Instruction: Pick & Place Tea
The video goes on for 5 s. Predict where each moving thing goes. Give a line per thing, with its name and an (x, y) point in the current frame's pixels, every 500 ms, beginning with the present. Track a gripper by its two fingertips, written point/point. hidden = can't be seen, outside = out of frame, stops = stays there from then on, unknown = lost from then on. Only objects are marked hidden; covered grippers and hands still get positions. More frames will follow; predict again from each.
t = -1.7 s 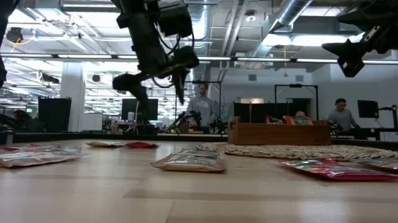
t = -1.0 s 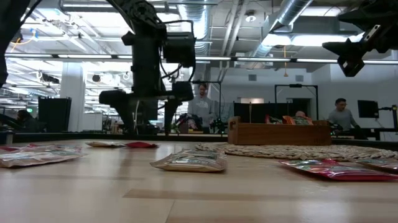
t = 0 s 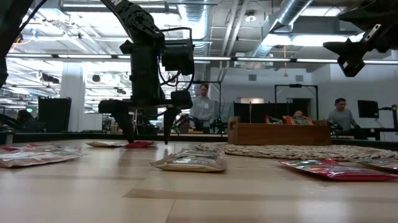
red tea packet: (140, 144) (140, 144) (140, 144) (142, 144) (147, 144) (152, 143) (161, 137) (193, 110) (215, 82) (223, 71) (229, 60)
robot's left gripper: (135, 149)/(167, 147) (135, 149)/(167, 147) (135, 149)/(165, 147) (137, 150)/(161, 148) (140, 150)/(164, 148) (147, 149)/(158, 148) (156, 144)/(162, 144) (196, 110)/(202, 108) (220, 81)/(225, 78) (226, 72)/(231, 69) (233, 60)/(236, 59)
robot's right gripper: (339, 21)/(323, 45) (340, 20)/(324, 45) (340, 20)/(324, 45) (340, 20)/(324, 45) (340, 20)/(324, 45) (338, 22)/(322, 46) (338, 22)/(322, 46) (338, 14)/(322, 39) (328, 13)/(316, 37) outside/(318, 15) (315, 9)/(307, 36)

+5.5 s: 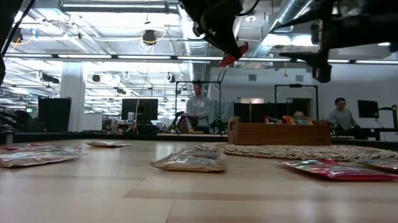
red tea packet: (234, 55) (229, 58) (228, 57) (228, 57) (228, 58) (229, 58) (251, 71) (278, 69) (278, 99) (281, 111) (281, 117)
robot's left gripper: (237, 54)/(239, 55) (232, 57)/(234, 58) (231, 57)/(233, 58) (231, 57)/(233, 57) (232, 56)/(234, 57) (228, 55)/(231, 57) (197, 68)/(200, 72) (188, 75)/(192, 79) (179, 95)/(183, 99) (177, 101)/(181, 104) (187, 100)/(192, 103)
robot's right gripper: (278, 29)/(278, 54) (243, 26)/(246, 51) (234, 37)/(239, 60) (235, 45)/(237, 55) (236, 50)/(236, 51) (238, 57)/(238, 57) (251, 72)/(251, 72) (289, 60)/(289, 60) (279, 88)/(279, 88) (281, 101)/(281, 101) (282, 109)/(282, 109)

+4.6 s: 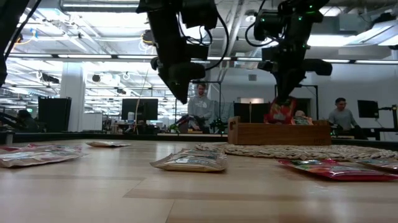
red tea packet: (281, 113) (281, 118) (281, 123) (283, 127) (284, 128) (282, 126) stops
robot's left gripper: (181, 100)/(185, 104) (188, 100)/(193, 102) (192, 98)/(197, 101) (193, 98)/(198, 101) (193, 98)/(198, 100) (193, 98)/(198, 100) (193, 98)/(198, 100) (190, 99)/(194, 102) (183, 95)/(187, 98) (183, 96)/(189, 97) (208, 58)/(213, 53)
robot's right gripper: (281, 101)/(281, 101) (283, 113)/(283, 113) (280, 114)/(280, 114) (287, 122)/(287, 122) (288, 119)/(286, 119) (282, 114)/(280, 114) (279, 112)/(273, 110) (272, 102)/(267, 99) (287, 62)/(285, 64) (326, 17)/(325, 23) (322, 13)/(319, 22)

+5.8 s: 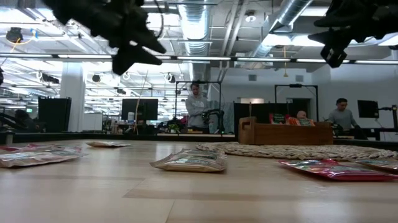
robot's left gripper: (163, 61)/(166, 51) (111, 79)/(115, 67) (46, 94)/(58, 91) (54, 97)/(65, 94) (67, 89)/(82, 82) (38, 111)/(55, 109) (47, 129)/(65, 128) (44, 137)/(63, 136) (37, 132)/(57, 132) (36, 131)/(62, 132) (33, 132)/(78, 132)
robot's right gripper: (313, 28)/(308, 39) (312, 25)/(307, 37) (311, 24)/(306, 36) (310, 19)/(305, 30) stops

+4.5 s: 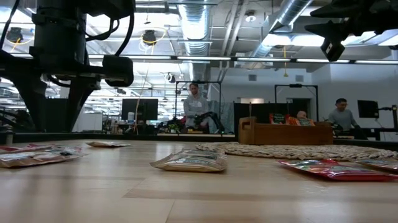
red tea packet: (50, 149) (50, 149) (50, 151) (50, 151) (53, 150) (64, 140) (77, 137) (130, 101) (200, 46) (225, 30) (228, 31)
robot's left gripper: (36, 131)/(62, 132) (33, 132)/(78, 132) (17, 147)/(66, 150) (20, 155)/(67, 157) (35, 156)/(61, 156) (55, 139)/(69, 139) (67, 134)/(75, 134) (124, 104)/(130, 103) (205, 40)/(208, 39) (227, 27)/(230, 26) (228, 28)/(231, 26)
robot's right gripper: (310, 18)/(305, 29) (310, 18)/(305, 29) (310, 18)/(305, 29) (310, 18)/(305, 29) (310, 18)/(305, 29) (310, 18)/(305, 29) (310, 18)/(305, 29) (313, 14)/(308, 27) outside/(301, 20) (275, 6)/(270, 32) (255, 0)/(249, 23)

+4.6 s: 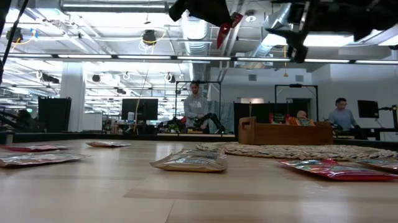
red tea packet: (228, 28) (228, 32) (228, 34) (230, 36) (234, 39) (238, 42) (246, 53) (263, 76) (280, 100) (284, 106) (283, 108)
robot's left gripper: (228, 27)/(230, 25) (229, 29)/(232, 27) (228, 33)/(231, 31) (230, 34)/(232, 32) (234, 30)/(236, 28) (232, 31)/(235, 29) (230, 33)/(234, 30) (201, 55)/(204, 54) (192, 59)/(196, 59) (219, 42)/(222, 41) (225, 36)/(229, 35)
robot's right gripper: (271, 4)/(266, 29) (251, 0)/(244, 22) (240, 10)/(235, 29) (239, 13)/(235, 28) (236, 21)/(235, 26) (238, 23)/(238, 23) (269, 51)/(269, 51) (288, 72)/(288, 72) (289, 91)/(289, 91) (294, 98)/(294, 98) (291, 100)/(291, 100)

